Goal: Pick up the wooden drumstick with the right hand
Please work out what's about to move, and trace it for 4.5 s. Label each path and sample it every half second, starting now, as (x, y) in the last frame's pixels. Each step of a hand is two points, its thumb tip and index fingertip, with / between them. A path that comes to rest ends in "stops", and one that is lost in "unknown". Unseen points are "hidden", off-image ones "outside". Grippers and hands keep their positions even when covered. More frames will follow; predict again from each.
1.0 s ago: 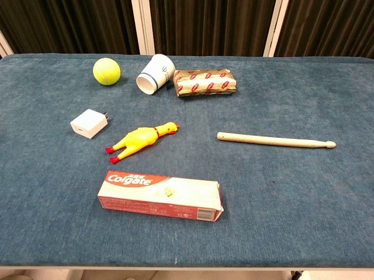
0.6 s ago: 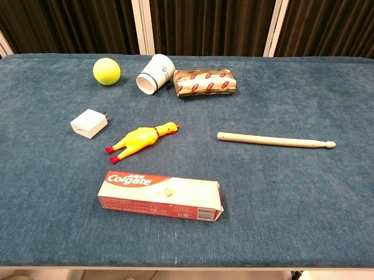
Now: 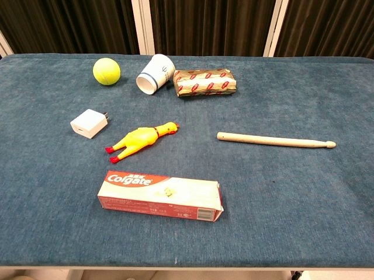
wooden drumstick: (276, 141) (276, 141) (276, 141) (276, 141) (276, 141) (276, 141) (276, 142) (275, 142) (268, 134) (259, 82)
right robot hand: outside (315, 139)/(296, 111) (294, 143)/(292, 125) (276, 140)/(276, 129) (268, 141)/(272, 135) (262, 143)/(267, 136) (258, 143)/(264, 136) (254, 142)/(262, 136) (251, 135)/(258, 128) (243, 80)/(251, 73)

